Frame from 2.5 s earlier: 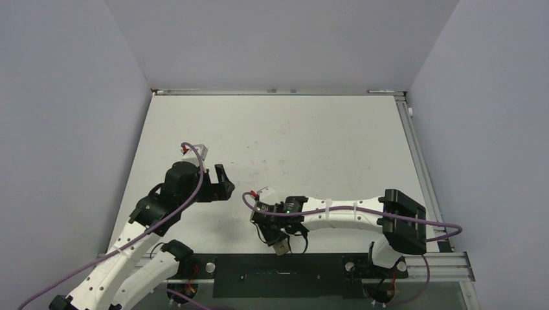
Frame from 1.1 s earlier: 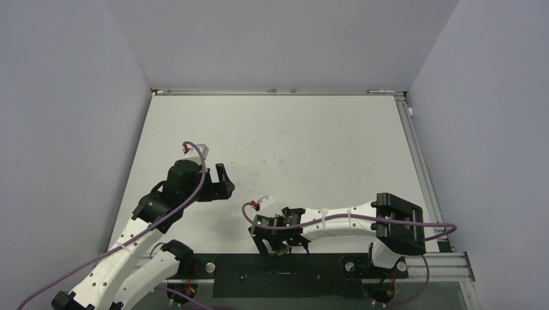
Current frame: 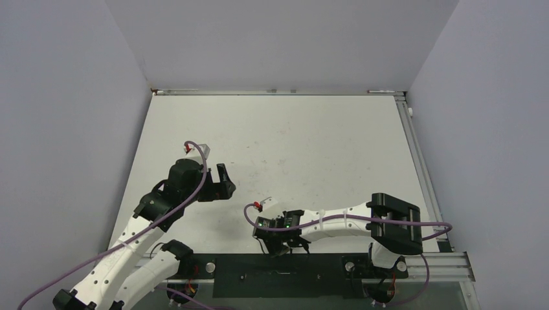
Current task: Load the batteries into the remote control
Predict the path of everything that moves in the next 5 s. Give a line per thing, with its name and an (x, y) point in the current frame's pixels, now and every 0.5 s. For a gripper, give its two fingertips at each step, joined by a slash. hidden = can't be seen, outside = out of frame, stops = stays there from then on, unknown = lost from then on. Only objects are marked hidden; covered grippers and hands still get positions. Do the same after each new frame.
white remote control: (276, 238) (279, 234) (278, 216) (278, 205) (270, 198) (264, 200) (259, 205) (258, 204) (259, 201) stops
robot's left gripper: (211, 188)/(234, 187) (219, 189)/(241, 189) (240, 196)/(256, 194) (255, 198)/(263, 193) (260, 193)/(262, 188) stops
robot's right gripper: (273, 247)/(284, 241) (278, 242)/(289, 237) (275, 224)/(286, 221) (274, 212)/(283, 210) (266, 209)/(272, 208) (264, 206)/(266, 205) (257, 216)/(260, 214) (256, 214)/(259, 213) (257, 212)/(260, 210) (257, 211)/(260, 210) (261, 212)/(270, 208)

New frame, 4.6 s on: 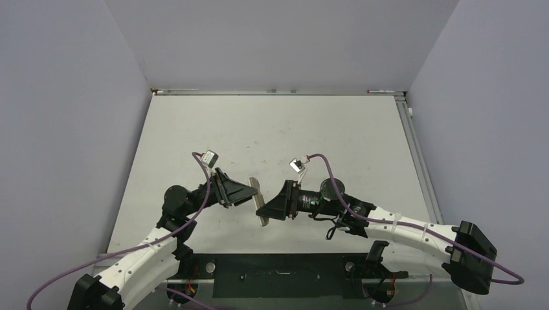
white remote control: (259, 201) (263, 200) (266, 198) (270, 196) (275, 195) stops
robot's left gripper: (259, 192)/(257, 190) (259, 189)/(259, 187) (256, 187)/(261, 183) (266, 187)/(274, 184) (270, 188)/(280, 185) (269, 191)/(279, 188) (271, 192)/(281, 189) (268, 192)/(283, 189) (268, 188)/(286, 185) (263, 178)/(285, 176) (243, 165)/(265, 165)
robot's right gripper: (257, 211)/(261, 210) (264, 209)/(274, 205) (284, 199)/(304, 194) (302, 195)/(326, 193) (308, 200)/(332, 196) (308, 202)/(332, 199) (307, 203)/(332, 200) (307, 203)/(331, 200) (307, 204)/(331, 200) (306, 200)/(330, 195) (307, 189)/(330, 184)

